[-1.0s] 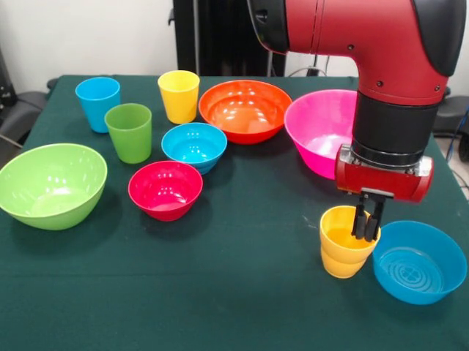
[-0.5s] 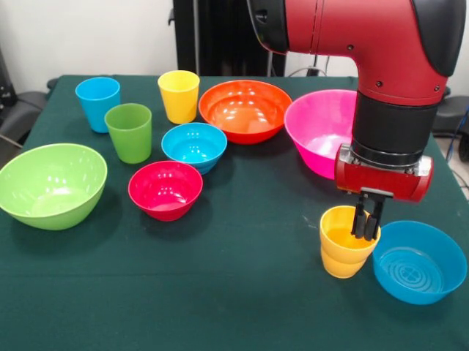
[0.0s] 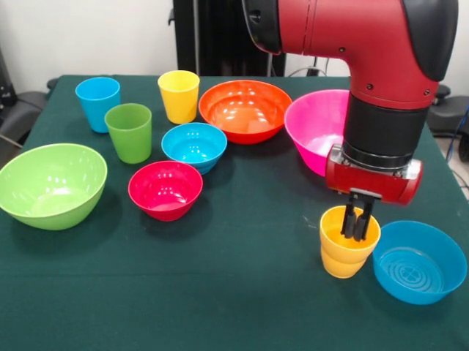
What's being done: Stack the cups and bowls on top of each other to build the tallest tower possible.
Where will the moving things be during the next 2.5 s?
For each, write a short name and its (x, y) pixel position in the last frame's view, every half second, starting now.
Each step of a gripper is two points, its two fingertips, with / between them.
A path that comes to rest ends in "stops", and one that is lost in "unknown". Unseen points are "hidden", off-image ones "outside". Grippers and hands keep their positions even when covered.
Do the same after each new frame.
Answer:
gripper: (356, 241)/(356, 241) (346, 240)/(346, 240) (352, 242)/(321, 229) (369, 234)/(339, 219) (388, 233)/(360, 216) (363, 247)/(339, 230)

